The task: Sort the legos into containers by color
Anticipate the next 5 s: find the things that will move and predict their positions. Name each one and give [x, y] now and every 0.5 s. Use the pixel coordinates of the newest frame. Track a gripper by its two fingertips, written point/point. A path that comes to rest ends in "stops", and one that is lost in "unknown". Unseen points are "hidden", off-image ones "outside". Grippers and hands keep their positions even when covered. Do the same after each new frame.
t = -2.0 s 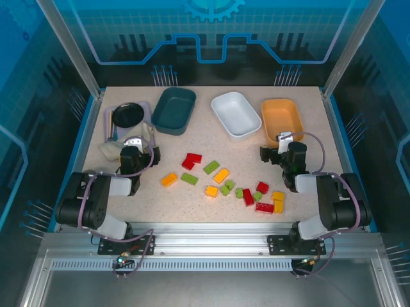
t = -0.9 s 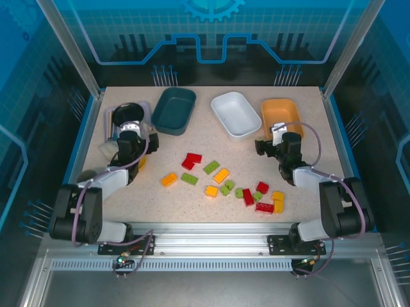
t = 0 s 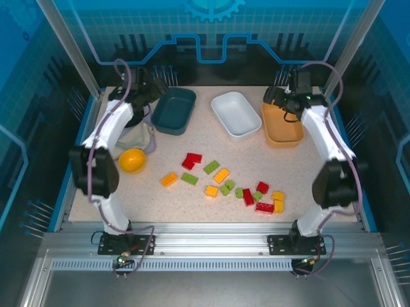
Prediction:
dark teal container: [174, 111] [174, 111] [181, 114] [189, 118] [193, 122] [193, 126] [192, 131] stops
white container: [236, 116] [236, 116] [234, 117] [231, 118] [230, 121] [230, 126] [230, 132] stops
orange container: [283, 123] [283, 123] [277, 127] [272, 131] [269, 134] [269, 138] [269, 141] stops
robot's left gripper: [145, 100]/[162, 88] [175, 112]/[186, 102] [195, 119]/[205, 109] [207, 122]/[216, 113] [210, 133]/[216, 129] [206, 144]/[216, 139] [201, 134]/[215, 126] [195, 130]/[209, 122] [174, 139]/[188, 131] [184, 159]/[199, 154] [196, 158]/[211, 155]
robot's right gripper: [269, 97]/[289, 104] [254, 113]/[269, 120] [246, 114]/[258, 119] [244, 118]/[248, 119] [247, 132]/[249, 132] [244, 135]/[254, 137] [242, 120]/[253, 124] [246, 119]/[258, 124] [251, 131]/[264, 134] [252, 182]/[271, 183] [256, 180]/[272, 187]

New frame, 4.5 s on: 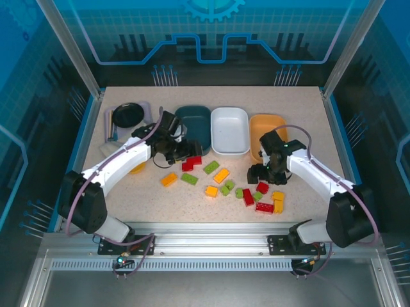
small red lego: [263, 187] [262, 187] [261, 187] [262, 182] [263, 175] [271, 153] [276, 142] hidden hidden hidden hidden
long green lego: [190, 178] [190, 178] [190, 178] [190, 178] [190, 178] [190, 178] [190, 178] [189, 180] [188, 181] [188, 183] [189, 157]
robot's left gripper: [184, 159]/[199, 154] [196, 158]/[211, 155] [197, 157]/[212, 155] [198, 156]/[212, 154] [198, 156]/[212, 154] [201, 151]/[216, 148] [192, 158]/[206, 153] [182, 182]/[196, 171] [183, 187]/[193, 175] [184, 187]/[189, 181] [184, 166]/[189, 161]
robot's right gripper: [252, 182]/[271, 183] [256, 180]/[272, 187] [256, 182]/[267, 186] [255, 184]/[268, 189] [258, 179]/[267, 182] [268, 146]/[277, 149] [270, 137]/[284, 140] [238, 149]/[253, 146] [235, 159]/[250, 155] stops

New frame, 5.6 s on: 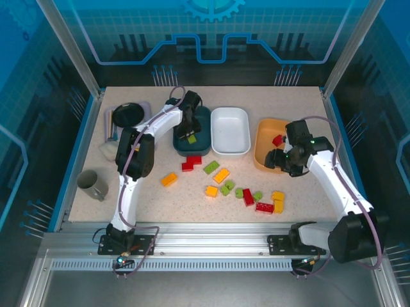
dark teal container: [192, 130] [183, 130] stops
small red lego: [278, 141] [278, 141] [279, 137] hidden hidden hidden [288, 141] [288, 141] [288, 141] hidden hidden
long green lego: [191, 137] [181, 138] [180, 137] [180, 137] [180, 137] [180, 137] hidden hidden hidden hidden hidden
small yellow lego: [278, 196] [278, 196] [278, 196] [276, 193] [268, 190] [260, 187] [258, 187] [258, 187] [254, 181] [234, 144] [239, 135]
robot's left gripper: [185, 138]/[194, 133] [173, 143]/[185, 136] [183, 132]/[196, 124] [190, 135]/[204, 128] [189, 139]/[203, 131] [186, 142]/[201, 134] [192, 154]/[209, 150] [192, 154]/[208, 151] [191, 155]/[207, 152] [187, 144]/[204, 140] [185, 143]/[202, 137]
robot's right gripper: [269, 165]/[285, 170] [271, 189]/[288, 196] [270, 191]/[283, 196] [273, 191]/[281, 194] [266, 163]/[271, 164] [256, 160]/[266, 162] [256, 182]/[272, 190] [254, 183]/[266, 193] [257, 185]/[261, 188] [233, 142]/[238, 144] [230, 131]/[243, 134]

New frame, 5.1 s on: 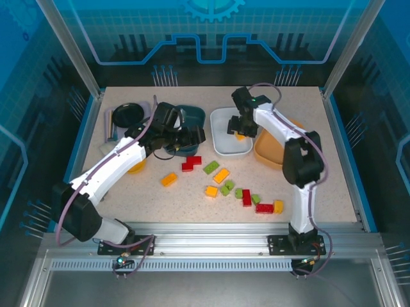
long red lego: [265, 209] [265, 209] [265, 209] [265, 209] [264, 207] [266, 188] [268, 166] [270, 145] hidden hidden hidden
small green lego: [256, 199] [256, 199] [256, 199] [256, 199] [256, 199] [255, 196] [254, 193] [253, 190] stops
robot's left gripper: [185, 143]/[203, 138] [189, 151]/[205, 146] [191, 161]/[207, 159] [191, 161]/[207, 160] [191, 161]/[207, 160] [192, 160]/[208, 158] [197, 143]/[213, 139] [179, 150]/[196, 143] [165, 175]/[182, 167] [177, 170]/[194, 166] [206, 163]/[219, 164]
robot's right gripper: [233, 133]/[246, 135] [253, 183]/[268, 185] [262, 197]/[276, 210] [265, 199]/[271, 217] [263, 202]/[266, 213] [264, 180]/[267, 187] [271, 142]/[276, 146] [265, 135]/[279, 143] [229, 148]/[243, 146] [229, 151]/[243, 148] [237, 153]/[251, 151]

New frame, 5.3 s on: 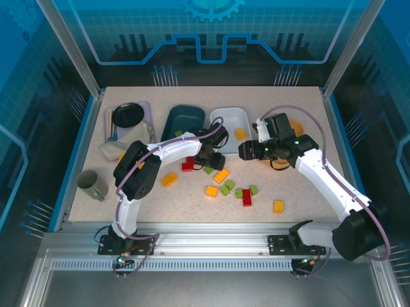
long green lego: [211, 167] [211, 168] [211, 168] [209, 167] [201, 156] [193, 146] [191, 141] [197, 143] stops
small yellow lego: [278, 207] [278, 207] [278, 207] [278, 207] [278, 207] [278, 207] [278, 206] [273, 201] [257, 176] [240, 151] [231, 143]
robot's left gripper: [206, 164]/[218, 167] [208, 165]/[218, 169] [207, 165]/[216, 169] [206, 167]/[212, 169] [196, 156]/[203, 157] [182, 133]/[188, 132] [183, 139]/[195, 138] [186, 130]/[201, 128] [175, 143]/[192, 139] [163, 162]/[179, 156] [170, 168]/[186, 163]
robot's right gripper: [241, 152]/[256, 151] [243, 152]/[258, 152] [243, 154]/[257, 154] [243, 154]/[257, 154] [243, 154]/[257, 154] [257, 159]/[271, 163] [270, 199]/[286, 206] [271, 204]/[281, 208] [262, 163]/[268, 164] [232, 139]/[237, 140] [227, 139]/[240, 141]

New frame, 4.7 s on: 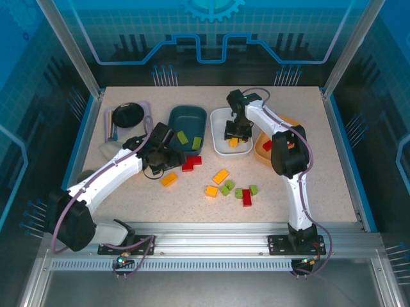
small green lego: [229, 185] [229, 185] [229, 185] [229, 185] [229, 185] [229, 184] [214, 163] [189, 129] stops
robot's left gripper: [164, 168]/[181, 162] [173, 169]/[189, 165] [191, 168]/[206, 166] [223, 172]/[236, 175] [224, 183]/[235, 188] [227, 183]/[234, 186] [213, 157]/[220, 158] [185, 130]/[191, 128] [182, 132]/[195, 127] [178, 145]/[194, 140] [176, 149]/[193, 144]
robot's right gripper: [229, 141]/[238, 142] [232, 140]/[244, 140] [251, 178]/[263, 177] [257, 175]/[270, 174] [266, 176]/[280, 177] [266, 176]/[279, 177] [249, 171]/[261, 170] [217, 155]/[228, 151] [211, 163]/[225, 156] [214, 172]/[230, 171] [216, 174]/[230, 178]

